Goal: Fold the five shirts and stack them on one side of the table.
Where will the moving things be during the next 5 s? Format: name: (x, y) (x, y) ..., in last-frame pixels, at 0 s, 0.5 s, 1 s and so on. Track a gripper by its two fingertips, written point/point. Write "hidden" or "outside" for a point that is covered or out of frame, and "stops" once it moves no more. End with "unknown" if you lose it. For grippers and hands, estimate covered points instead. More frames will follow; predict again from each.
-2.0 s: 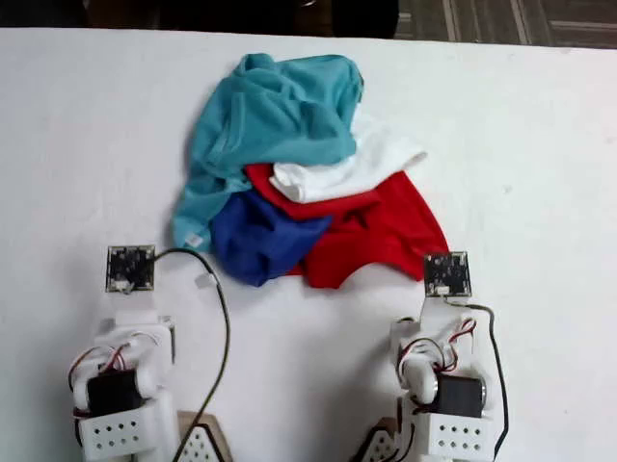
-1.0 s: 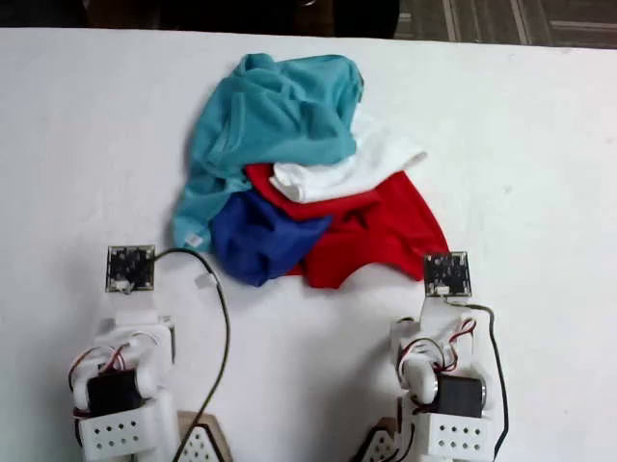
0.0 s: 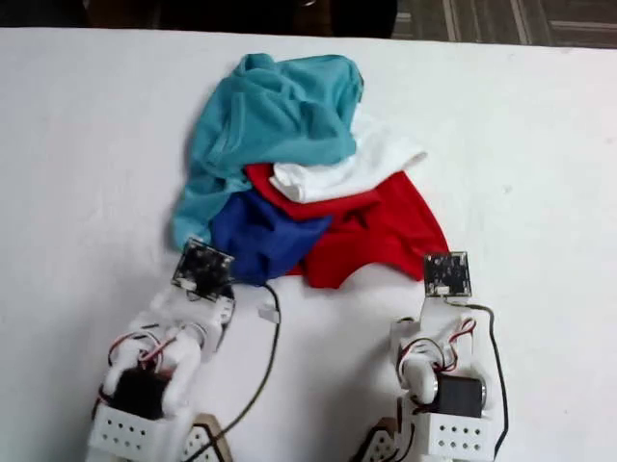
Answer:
teal shirt: (268, 130) (268, 130) (268, 130) (262, 129) (228, 115) (178, 94) stops
white shirt: (347, 161) (347, 161) (347, 161) (336, 157) (270, 150) (138, 160) (76, 184) stops
red shirt: (355, 222) (355, 222) (355, 222) (343, 223) (260, 220) (99, 236) (28, 267) stops
royal blue shirt: (262, 235) (262, 235) (262, 235) (249, 231) (169, 225) (62, 219) hidden hidden hidden hidden hidden
dark olive printed shirt: (301, 121) (301, 121) (301, 121) (301, 121) (296, 120) (287, 118) stops
left gripper: (189, 292)/(208, 299) (192, 202)/(256, 229) (229, 175)/(301, 193) (231, 180)/(268, 190) (155, 171)/(168, 174) (39, 154)/(48, 154) outside outside (93, 101)/(149, 90) (114, 106)/(142, 101) (99, 103)/(110, 101)

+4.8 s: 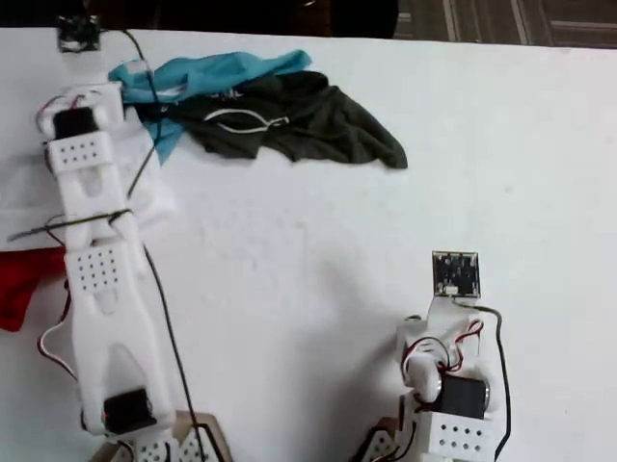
teal shirt: (172, 91) (175, 94) (175, 94) (175, 94) (174, 94) (73, 134) (28, 170) (25, 184) stops
white shirt: (77, 187) (77, 187) (77, 187) (77, 187) (77, 187) (46, 204) (32, 236) (31, 253) stops
dark olive printed shirt: (283, 117) (283, 117) (283, 117) (283, 117) (283, 117) (267, 119) (260, 120) stops
left gripper: (99, 103)/(110, 101) outside (8, 137)/(75, 115) (89, 122)/(141, 103) (105, 125)/(116, 124) outside outside outside outside outside outside
right gripper: (430, 326)/(443, 326) (430, 326)/(443, 326) (430, 326)/(443, 326) (430, 326)/(443, 326) (430, 326)/(443, 326) (424, 316)/(448, 317) (423, 292)/(457, 294) (415, 254)/(460, 253) (368, 189)/(417, 181) (300, 121)/(349, 110) (264, 109)/(313, 97)

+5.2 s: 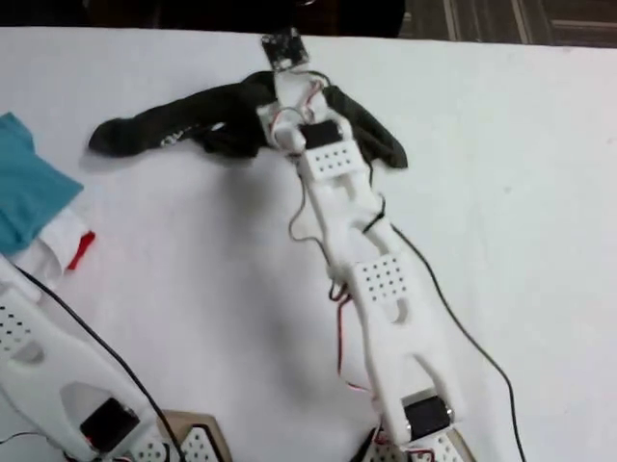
dark olive printed shirt: (260, 120) (261, 122) (273, 125) (302, 140) (298, 168) (253, 209) (268, 231) (268, 231) (272, 226) (291, 201) (312, 180)
right gripper: (258, 112)/(307, 99) (281, 121)/(291, 118) (306, 101)/(316, 98) (322, 71)/(333, 68) (289, 88)/(299, 82) (249, 131)/(265, 123) (275, 172)/(309, 157) (248, 247)/(283, 224) (279, 256)/(297, 244) (334, 190)/(348, 183) (384, 135)/(395, 133)

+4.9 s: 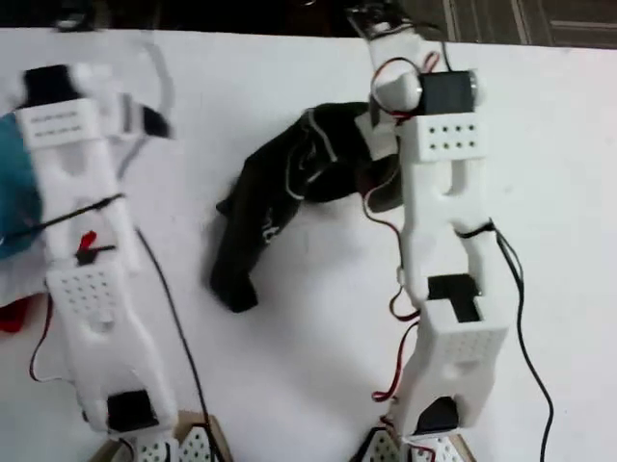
dark olive printed shirt: (307, 181) (331, 177) (350, 173) (347, 169) (359, 149) (313, 167) (316, 165) (307, 178) (298, 192) (291, 203) (291, 203)
left gripper: (87, 130)/(171, 132) (180, 206)/(242, 218) (253, 265)/(291, 284) (240, 257)/(248, 263) (197, 172)/(202, 181) (137, 169)/(144, 175) (135, 171)/(142, 177) (129, 172)/(136, 177) (123, 173)/(131, 177) (118, 174)/(125, 178) (118, 175)/(126, 179)
right gripper: (378, 137)/(389, 134) (409, 130)/(420, 128) (434, 124)/(444, 124) (434, 126)/(444, 125) (442, 113)/(452, 111) (406, 127)/(416, 125) (410, 132)/(420, 129) (395, 152)/(414, 146) (379, 172)/(408, 163) (341, 208)/(388, 188) (258, 281)/(295, 258)

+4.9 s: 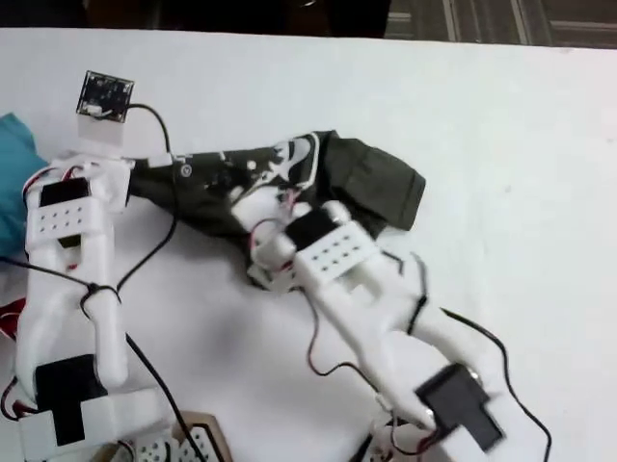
dark olive printed shirt: (291, 203) (291, 203) (298, 197) (303, 213) (318, 224) (324, 221) (327, 217) (327, 213) (327, 209) stops
left gripper: (119, 175)/(126, 179) (115, 176)/(122, 180) (109, 184)/(117, 188) (123, 214)/(131, 219) (149, 234)/(188, 252) (165, 241)/(198, 257) (179, 246)/(194, 255) (174, 242)/(196, 255) (163, 231)/(202, 252) (175, 219)/(212, 240) (189, 225)/(223, 247)
right gripper: (260, 280)/(303, 254) (247, 286)/(264, 271) (293, 237)/(304, 231) (349, 225)/(358, 218) (385, 220)/(394, 214) (394, 215)/(403, 210) (398, 209)/(407, 205) (400, 202)/(410, 199) (402, 196)/(412, 193) stops

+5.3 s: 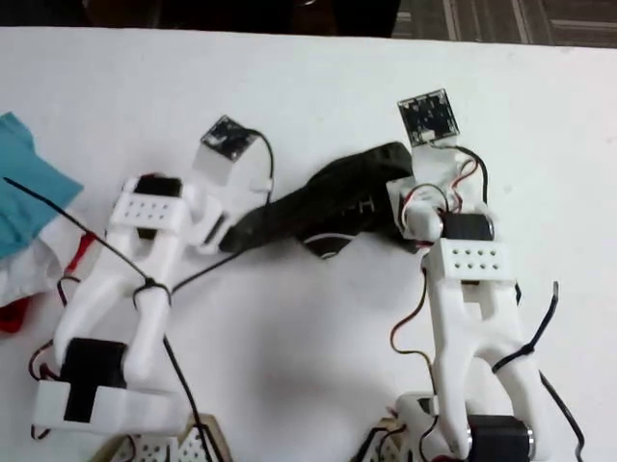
dark olive printed shirt: (332, 206) (332, 206) (332, 205) (324, 205) (306, 213) (292, 193) (268, 215) (251, 241) stops
left gripper: (207, 231)/(232, 250) (216, 238)/(235, 252) (218, 239)/(226, 244) (180, 208)/(188, 214) (133, 202)/(141, 207) (110, 176)/(118, 181) (66, 179)/(80, 181) (40, 182)/(82, 180) (86, 163)/(145, 167) (190, 218)/(239, 242) (233, 262)/(276, 291)
right gripper: (402, 196)/(412, 193) (402, 196)/(412, 193) (402, 196)/(412, 193) (402, 205)/(412, 202) (385, 231)/(395, 226) (373, 192)/(383, 186) (302, 230)/(319, 218) (310, 234)/(350, 208) (375, 218)/(413, 202) (409, 216)/(447, 206) (433, 212)/(471, 207)

